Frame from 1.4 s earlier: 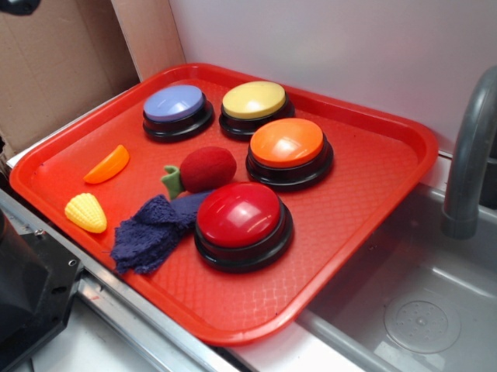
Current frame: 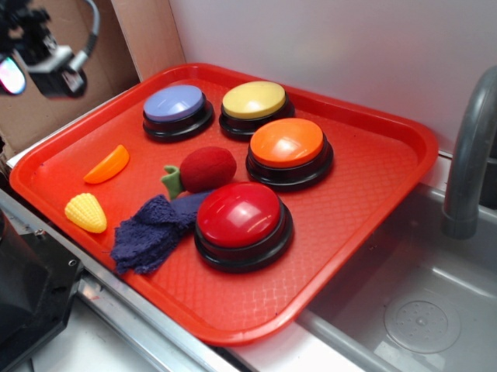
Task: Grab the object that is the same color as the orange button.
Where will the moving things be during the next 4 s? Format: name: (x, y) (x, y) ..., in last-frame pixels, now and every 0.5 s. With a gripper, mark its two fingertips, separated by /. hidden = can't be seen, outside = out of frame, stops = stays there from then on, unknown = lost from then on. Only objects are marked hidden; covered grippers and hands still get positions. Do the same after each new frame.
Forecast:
orange plastic wedge: (107, 165) (107, 165) (107, 165) (107, 165) (107, 164) (106, 164) (96, 154) (89, 118) (98, 89)
robot's right gripper: (21, 90)/(70, 91) (59, 134)/(106, 135) (76, 153)/(123, 153) (85, 169)/(130, 169) (93, 171)/(127, 171) (101, 165)/(126, 165) (89, 157)/(114, 155) (85, 125)/(113, 121) (103, 85)/(134, 78)

